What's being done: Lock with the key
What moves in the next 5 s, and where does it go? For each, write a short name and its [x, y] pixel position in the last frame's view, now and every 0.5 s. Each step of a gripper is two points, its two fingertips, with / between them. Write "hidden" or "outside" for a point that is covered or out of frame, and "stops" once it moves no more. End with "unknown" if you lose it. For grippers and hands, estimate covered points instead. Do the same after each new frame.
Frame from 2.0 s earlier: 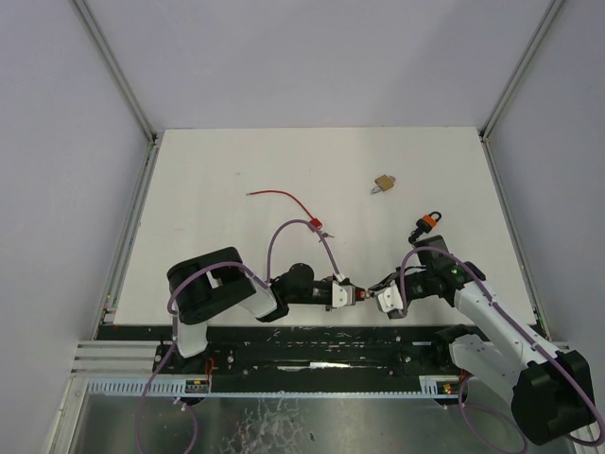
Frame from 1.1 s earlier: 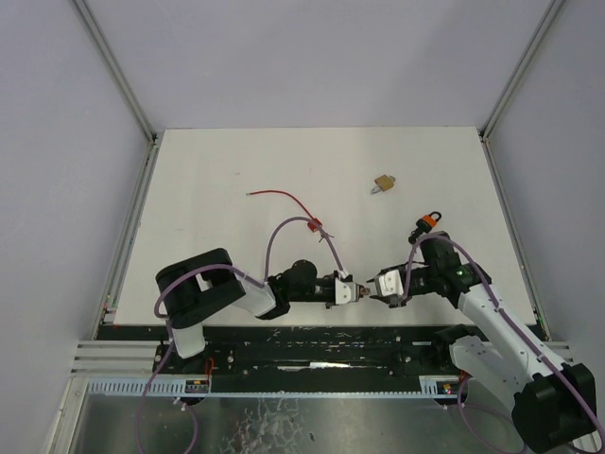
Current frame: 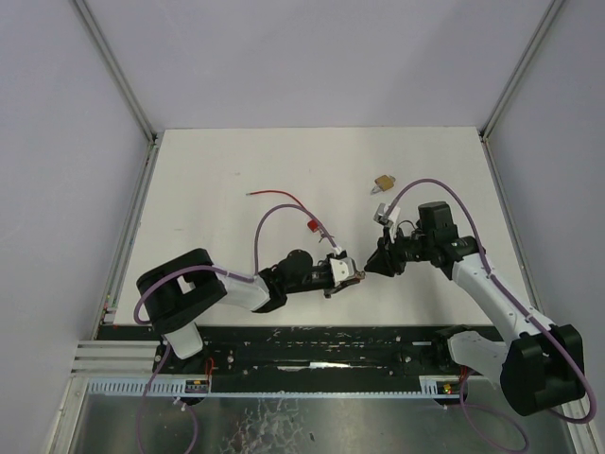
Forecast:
small silver key: [362, 275] [361, 273] [363, 275] [366, 287] [362, 286] [361, 286] [362, 286] [365, 286] [370, 285] [372, 280] [361, 278]
robot's left gripper: [359, 275]/[360, 279] [360, 274]/[361, 278] [361, 277]/[362, 281] [362, 290]/[362, 295] [358, 286]/[358, 290] [360, 288]/[359, 293] [360, 289]/[360, 294] [361, 290]/[361, 294] [367, 285]/[366, 289] [365, 281]/[365, 286] [350, 280]/[350, 284]
robot's right gripper: [365, 268]/[367, 263] [363, 271]/[365, 267] [364, 272]/[364, 272] [367, 288]/[367, 288] [372, 289]/[370, 284] [368, 291]/[365, 278] [364, 286]/[363, 280] [363, 286]/[363, 286] [372, 284]/[372, 284] stops

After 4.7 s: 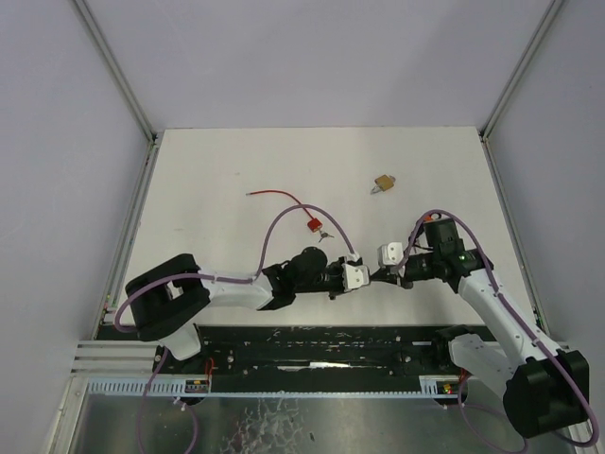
red cable-loop padlock: [350, 280] [332, 281] [340, 288] [341, 287] [345, 289] [348, 289] [349, 287] [344, 287] stops
small silver key: [372, 277] [352, 279] [359, 286] [362, 284] [367, 286] [370, 287] [370, 286] [363, 287] [358, 286] [361, 289] [364, 290]
robot's left gripper: [364, 278]/[364, 283] [348, 282]/[348, 287] [357, 290]/[358, 294] [359, 287]/[359, 291] [363, 291]/[362, 296] [363, 284]/[363, 289] [363, 288]/[362, 292] [359, 286]/[359, 291] [354, 286]/[354, 291] [358, 290]/[358, 295] [359, 290]/[359, 295]
robot's right gripper: [369, 278]/[369, 278] [370, 283]/[369, 279] [363, 288]/[361, 275] [360, 282]/[360, 282] [367, 289]/[367, 289] [367, 283]/[367, 283] [368, 286]/[368, 286] [368, 286]/[368, 286] [367, 295]/[363, 281] [363, 290]/[361, 280] [361, 288]/[360, 287]

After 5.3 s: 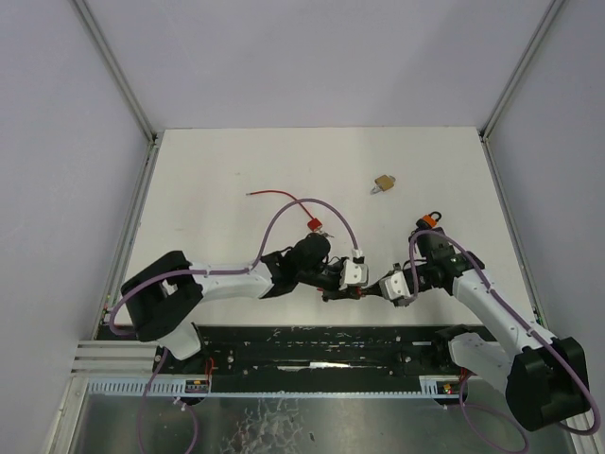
robot's left gripper: [361, 292]/[361, 297] [360, 288]/[360, 293] [364, 286]/[363, 291] [355, 281]/[355, 296] [347, 275]/[349, 305] [365, 283]/[366, 300] [368, 292]/[367, 296] [365, 288]/[364, 293] [364, 289]/[363, 294] [353, 288]/[353, 293] [356, 293]/[356, 298]

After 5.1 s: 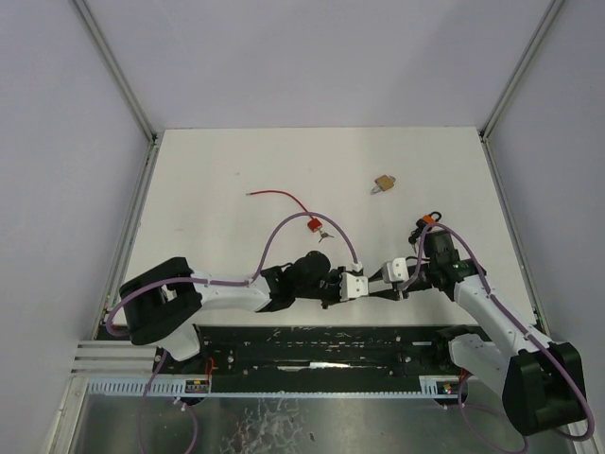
robot's left gripper: [357, 294]/[357, 299] [361, 293]/[361, 298] [361, 294]/[361, 299] [364, 299]/[363, 304] [362, 298]/[361, 302] [366, 298]/[365, 302] [358, 282]/[358, 288] [361, 289]/[360, 294] [359, 287]/[359, 293] [363, 286]/[363, 291] [361, 283]/[362, 288]
robot's right gripper: [365, 294]/[363, 282] [364, 294]/[362, 285] [363, 291]/[363, 291] [366, 298]/[366, 298] [364, 294]/[364, 294] [368, 294]/[368, 294] [359, 283]/[359, 283] [363, 285]/[363, 285] [363, 290]/[363, 290] [369, 286]/[369, 286] [367, 284]/[367, 284]

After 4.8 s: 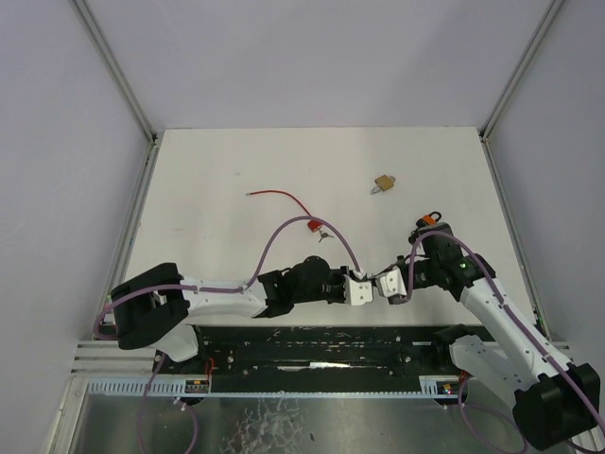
robot's left gripper: [361, 280]/[361, 285] [347, 285]/[348, 291] [348, 284]/[348, 290] [355, 282]/[355, 287] [358, 282]/[358, 288] [357, 283]/[358, 288] [357, 286]/[358, 291] [357, 287]/[358, 292] [354, 276]/[356, 302] [347, 270]/[354, 299] [362, 270]/[368, 289]

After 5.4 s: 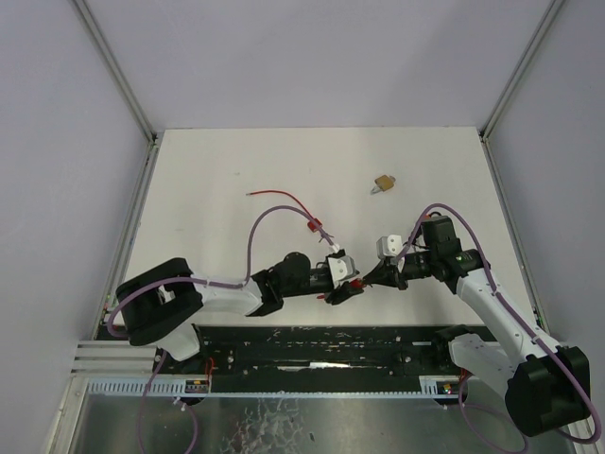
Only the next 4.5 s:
robot's left gripper: [360, 275]/[364, 289] [362, 285]/[362, 290] [358, 285]/[357, 290] [360, 281]/[360, 286] [359, 282]/[359, 287] [354, 288]/[354, 293] [357, 289]/[357, 294] [359, 287]/[360, 293] stops

